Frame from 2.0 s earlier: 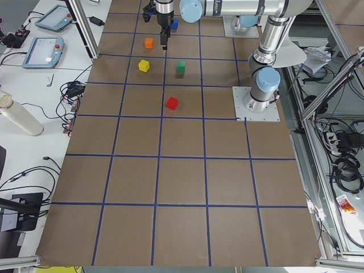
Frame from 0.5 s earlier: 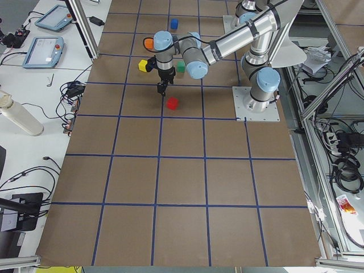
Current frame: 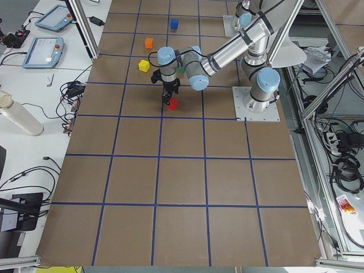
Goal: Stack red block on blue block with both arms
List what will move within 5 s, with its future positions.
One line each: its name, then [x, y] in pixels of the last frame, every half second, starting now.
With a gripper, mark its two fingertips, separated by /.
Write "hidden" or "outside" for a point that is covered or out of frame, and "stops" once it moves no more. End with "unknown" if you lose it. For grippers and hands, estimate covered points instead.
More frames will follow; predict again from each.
red block: [172, 103] [172, 103] [172, 104] [168, 89] [165, 73] [171, 61] [178, 48] [181, 43] stops
robot's left gripper: [169, 105]/[177, 94] [170, 109]/[177, 98] [170, 109]/[175, 101] [167, 103]/[171, 97] [163, 73]/[165, 67] [172, 49]/[173, 43] [179, 45]/[180, 40] [181, 45]/[181, 40] [179, 47]/[180, 41] [174, 46]/[175, 37] [163, 49]/[164, 39]

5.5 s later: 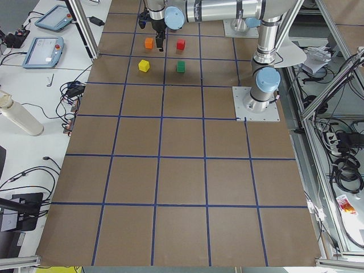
red block: [181, 44] [181, 44] [181, 44] [181, 44] [181, 42] [180, 29] [179, 17] hidden hidden hidden hidden
robot's left gripper: [162, 51]/[164, 40] [167, 51]/[169, 40] [169, 53]/[171, 41] stops
robot's right gripper: [180, 28]/[182, 20] [180, 37]/[182, 30] [179, 41]/[182, 34] [178, 46]/[180, 38] [179, 47]/[181, 41] [177, 39]/[178, 35] [175, 20]/[177, 15] [178, 12]/[179, 7] [174, 14]/[175, 9] [172, 17]/[173, 12] [172, 18]/[173, 14]

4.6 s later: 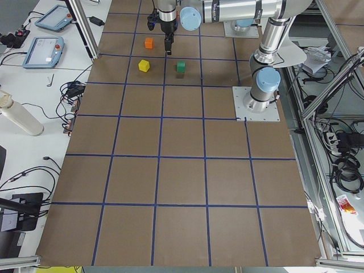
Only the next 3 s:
robot's left gripper: [170, 55]/[172, 43] [169, 55]/[171, 43] [169, 55]/[171, 43] [169, 54]/[171, 43] [169, 51]/[171, 40] [169, 45]/[172, 34] [170, 43]/[172, 32]
robot's right gripper: [172, 17]/[173, 13] [172, 18]/[173, 14] [172, 19]/[173, 14] [170, 15]/[172, 7] outside outside outside

